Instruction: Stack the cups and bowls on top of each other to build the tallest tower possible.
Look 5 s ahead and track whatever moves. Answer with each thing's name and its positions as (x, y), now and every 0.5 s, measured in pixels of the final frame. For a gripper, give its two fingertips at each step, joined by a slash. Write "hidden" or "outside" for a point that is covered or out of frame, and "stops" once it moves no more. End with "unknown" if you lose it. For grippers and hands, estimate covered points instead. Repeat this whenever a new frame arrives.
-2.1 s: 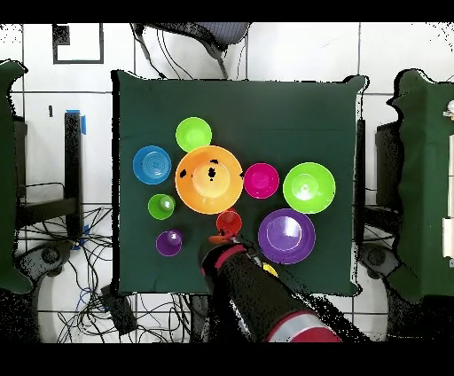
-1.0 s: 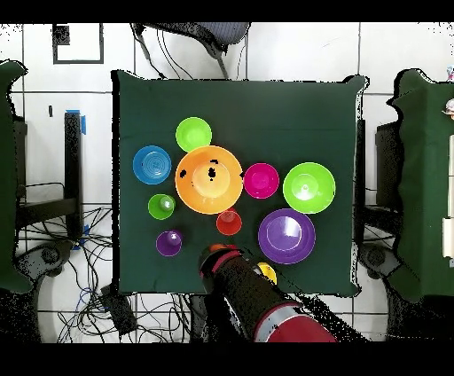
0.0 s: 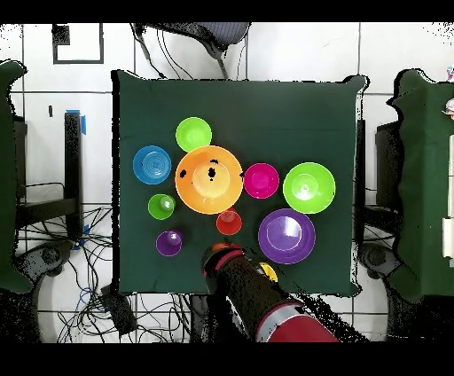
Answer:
red cup: (228, 222) (228, 222) (231, 221) (238, 215) (250, 209) (254, 212) stops
orange cup: (220, 254) (223, 253) (226, 251) (231, 246) (231, 244) (220, 251) (219, 262) (235, 280) (247, 315) hidden hidden
robot gripper: (223, 242)/(236, 248) (227, 239)/(239, 245) (230, 237)/(242, 243) (235, 231)/(246, 237) (235, 228)/(248, 234) (227, 235)/(241, 242) (225, 248)/(240, 254) (232, 265)/(247, 270) (250, 297)/(267, 295) (245, 305)/(260, 299) (237, 300)/(253, 299)

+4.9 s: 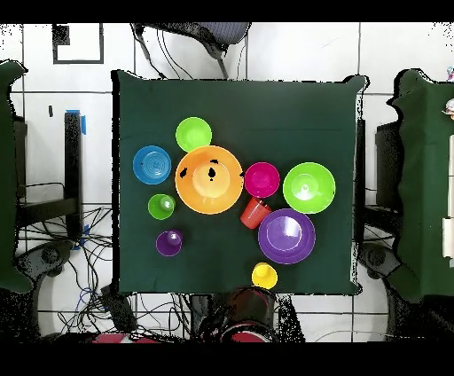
robot gripper: (240, 301)/(255, 299) (228, 298)/(243, 298) (221, 297)/(237, 297) (219, 298)/(234, 298) (219, 297)/(234, 297) (219, 297)/(235, 297) (221, 296)/(237, 296) (222, 284)/(238, 286) (223, 270)/(238, 272) (227, 262)/(241, 266) (229, 257)/(243, 261)

